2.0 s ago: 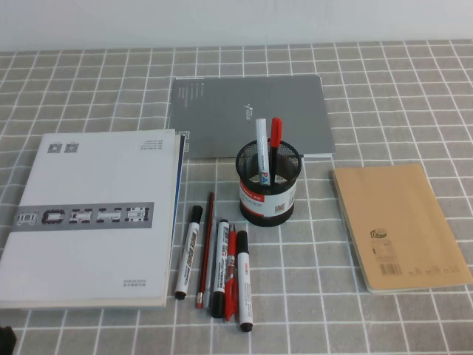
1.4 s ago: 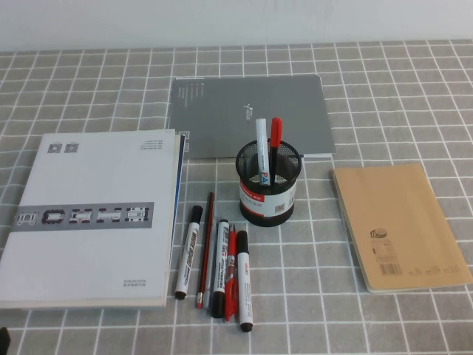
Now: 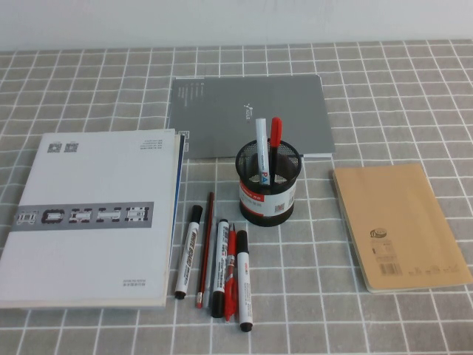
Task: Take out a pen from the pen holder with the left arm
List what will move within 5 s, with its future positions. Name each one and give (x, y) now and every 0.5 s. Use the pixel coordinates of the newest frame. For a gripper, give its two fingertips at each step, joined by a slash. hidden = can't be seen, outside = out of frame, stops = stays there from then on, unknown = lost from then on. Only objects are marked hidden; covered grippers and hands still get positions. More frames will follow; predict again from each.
white paint marker: (264, 167) (264, 167) (264, 167) (264, 167) (264, 167) (264, 167) (264, 167) (263, 166) (263, 166) (258, 147) (231, 96)
black robot gripper: outside (10, 180)/(0, 176) (171, 127)/(148, 122) (248, 118)/(213, 109) (269, 126)/(244, 116) (272, 132)/(248, 121) (271, 130)/(250, 121) (269, 130)/(255, 123) (266, 131)/(261, 125) (262, 109)/(256, 103) (234, 51)/(228, 43)

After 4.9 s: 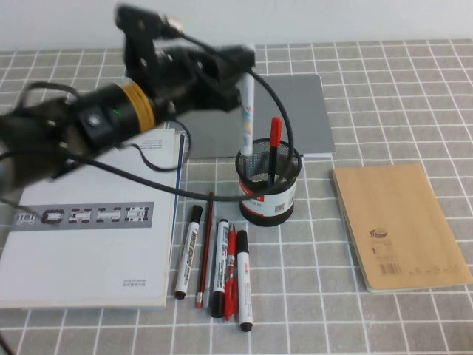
white paint marker: (248, 101) (163, 79) (187, 185) (200, 248) (193, 249) (188, 250) stops
white marker with black cap: (188, 252) (188, 252) (188, 252) (188, 252) (181, 252) (177, 252) stops
black robot gripper: (252, 58)/(245, 51) (164, 20)/(157, 11) (193, 131)/(187, 119) (206, 197)/(202, 179) (200, 169)/(192, 149) (162, 154)/(152, 138) (94, 160)/(83, 150) (89, 155)/(77, 145) outside outside outside

